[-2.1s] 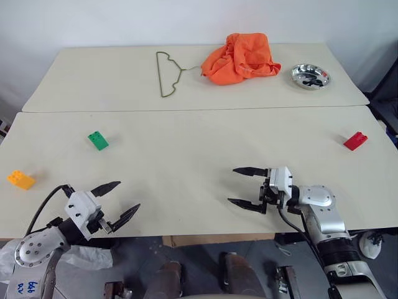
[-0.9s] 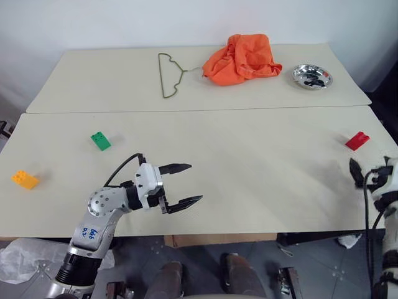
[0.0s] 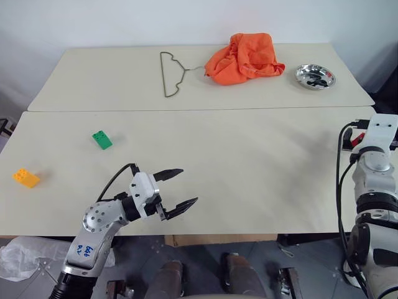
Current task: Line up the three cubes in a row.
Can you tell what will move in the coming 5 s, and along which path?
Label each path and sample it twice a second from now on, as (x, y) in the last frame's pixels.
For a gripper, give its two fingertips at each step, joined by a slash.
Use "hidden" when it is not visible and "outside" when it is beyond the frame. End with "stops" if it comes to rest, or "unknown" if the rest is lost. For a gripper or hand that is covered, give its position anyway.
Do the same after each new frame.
red toy brick: (358, 141) (356, 136) (295, 155) (233, 174) (227, 178) (229, 178) (229, 178) (233, 178) stops
left gripper: (183, 170)/(198, 197) (183, 169)/(198, 197) (168, 178)/(183, 205) (152, 187)/(167, 213) (146, 184)/(163, 210) (146, 179)/(163, 204) (110, 181)/(136, 197) outside outside (75, 135)/(107, 130) (101, 133)/(127, 129)
right gripper: (377, 135)/(348, 130) (364, 137)/(349, 134) (303, 152)/(294, 158) (241, 168)/(239, 182) (234, 171)/(233, 185) (235, 171)/(236, 187) (245, 156)/(245, 180) (244, 148)/(243, 180) (244, 146)/(241, 179) (251, 143)/(244, 174) (249, 143)/(243, 174)

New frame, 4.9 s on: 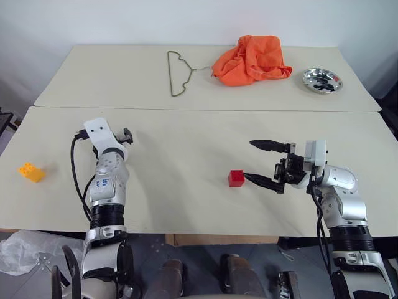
green toy brick: hidden (119, 135) (154, 148) (192, 172) (199, 174) (193, 176) (195, 176) stops
yellow toy brick: (32, 173) (30, 173) (32, 172) (35, 171) (33, 172) (27, 176) (28, 175) (36, 169) (30, 172) (30, 171) (47, 153)
left gripper: (98, 133)/(126, 129) (114, 132)/(128, 130) (154, 144)/(164, 150) (201, 168)/(199, 181) (207, 170)/(206, 183) (183, 159)/(185, 185) (35, 186)/(68, 186) (0, 215)/(27, 207) (7, 178)/(30, 163) (21, 172)/(34, 163) (35, 153)/(54, 148)
right gripper: (249, 142)/(243, 174) (251, 145)/(244, 175) (271, 153)/(260, 183) (287, 163)/(273, 193) (274, 171)/(267, 202) (262, 164)/(257, 197) (230, 159)/(230, 196) (221, 154)/(224, 192) stops

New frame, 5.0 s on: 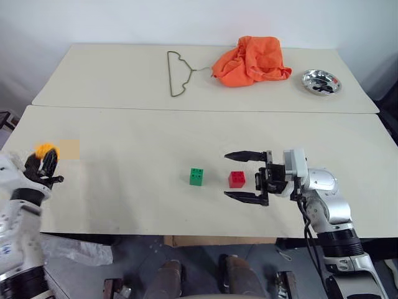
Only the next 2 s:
yellow toy brick: (47, 153) (135, 168) (159, 173) stops
left gripper: (35, 153)/(54, 148) (134, 160)/(138, 174) (159, 164)/(160, 178) (134, 160)/(141, 180) (119, 157)/(130, 181)
right gripper: (224, 156)/(224, 192) (238, 156)/(236, 191) (264, 166)/(260, 199) (261, 161)/(257, 196) (259, 158)/(256, 194)

